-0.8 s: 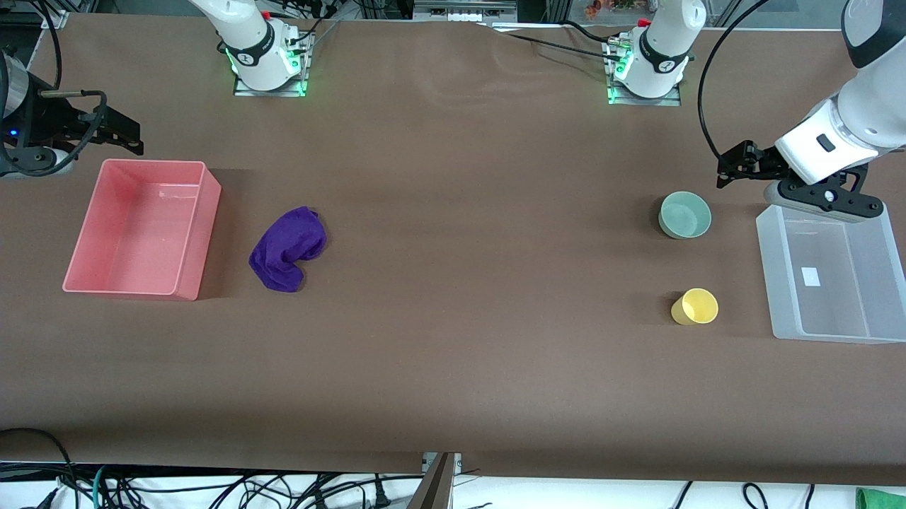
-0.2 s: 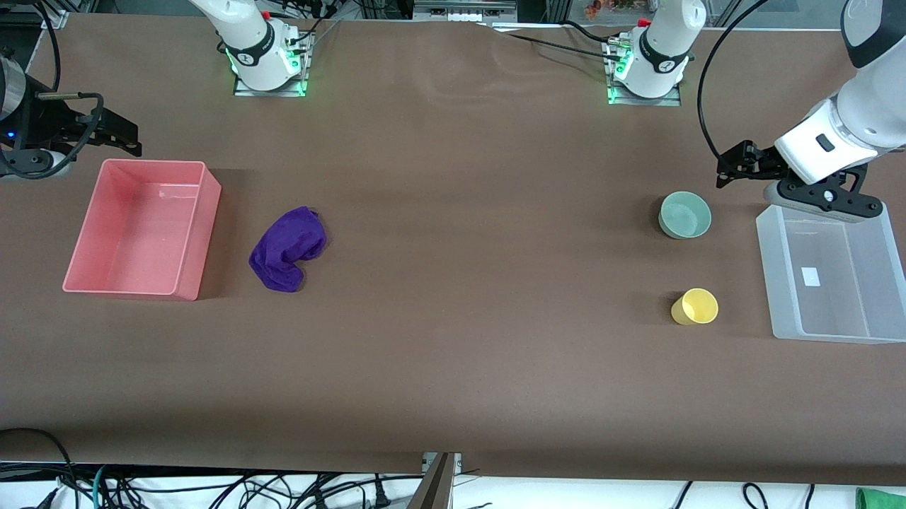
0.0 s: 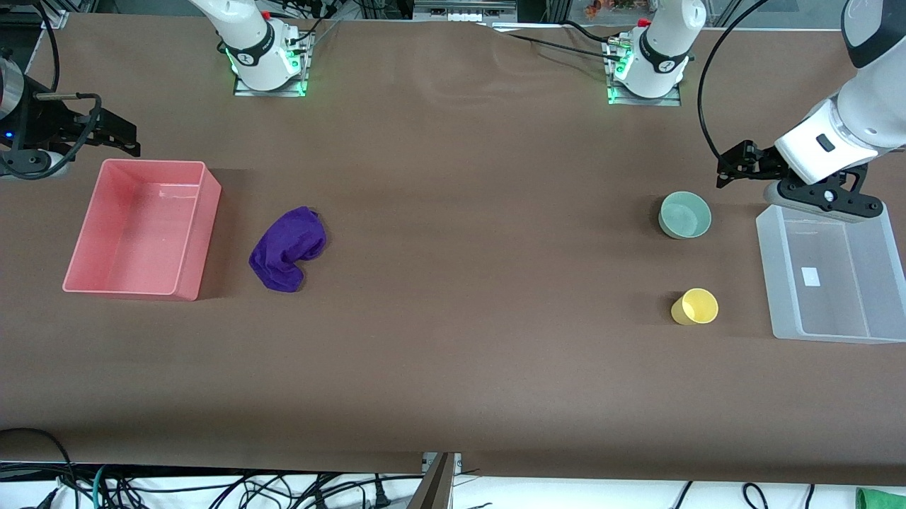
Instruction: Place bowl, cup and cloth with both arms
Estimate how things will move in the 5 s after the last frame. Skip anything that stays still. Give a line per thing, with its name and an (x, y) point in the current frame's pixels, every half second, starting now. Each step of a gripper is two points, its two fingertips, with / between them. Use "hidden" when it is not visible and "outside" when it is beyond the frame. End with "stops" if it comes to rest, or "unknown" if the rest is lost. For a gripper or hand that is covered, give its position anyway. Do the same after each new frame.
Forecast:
purple cloth: (287, 249) (287, 249) (287, 249) (287, 249) (287, 249) (287, 250) (223, 236) (152, 220) (156, 222) stops
green bowl: (685, 215) (685, 215) (685, 215) (685, 215) (685, 215) (682, 212) (724, 215) (774, 223) (791, 239) (809, 255) (817, 263)
robot's left gripper: (721, 183)/(774, 196) (720, 166)/(772, 178) (715, 173)/(757, 195) (701, 190)/(730, 219) (686, 214)/(708, 244) (685, 224)/(693, 238) (697, 239)/(698, 240) (803, 250)/(804, 251) (843, 269)/(843, 270) (832, 276)/(834, 280) (853, 270)/(872, 301)
robot's right gripper: (76, 155)/(135, 151) (76, 158)/(135, 154) (133, 197)/(183, 192) (236, 247)/(275, 242) (267, 255)/(302, 251) (283, 251)/(294, 250) (232, 240)/(233, 240) (115, 206)/(116, 206) (126, 201)/(127, 201) (127, 206)/(141, 205) (95, 206)/(143, 195)

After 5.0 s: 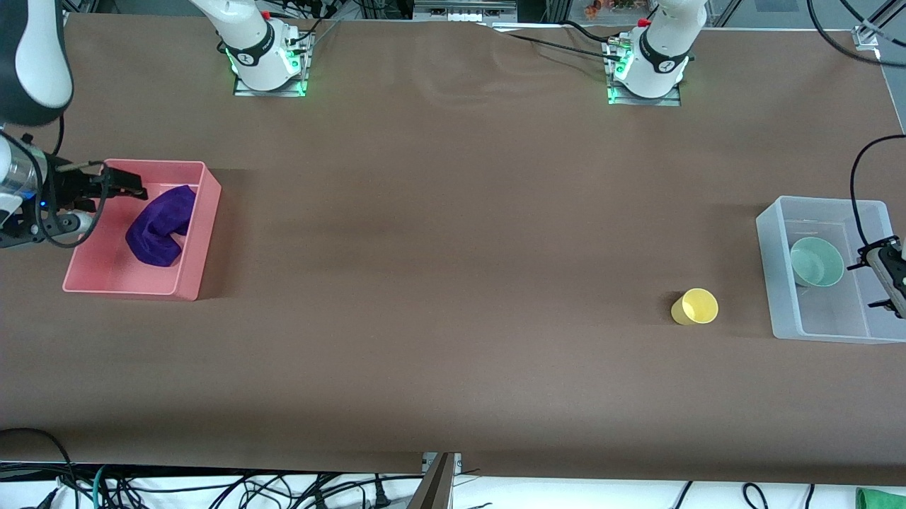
yellow cup: (695, 307) (695, 307) (695, 307) (694, 301) (718, 297) (790, 271) (835, 255) (822, 270) (820, 264) stops
robot's left gripper: (852, 269)/(873, 302) (767, 280)/(804, 307) (708, 294)/(737, 309) (701, 301)/(709, 304) (727, 303)/(728, 303) (846, 270)/(847, 271) (847, 258)/(849, 259) (840, 253)/(855, 264) (832, 237)/(875, 264) (753, 204)/(807, 219) (736, 195)/(790, 210)
robot's right gripper: (96, 206)/(144, 194) (80, 184)/(138, 168) (72, 176)/(132, 163) (73, 179)/(133, 168) stops

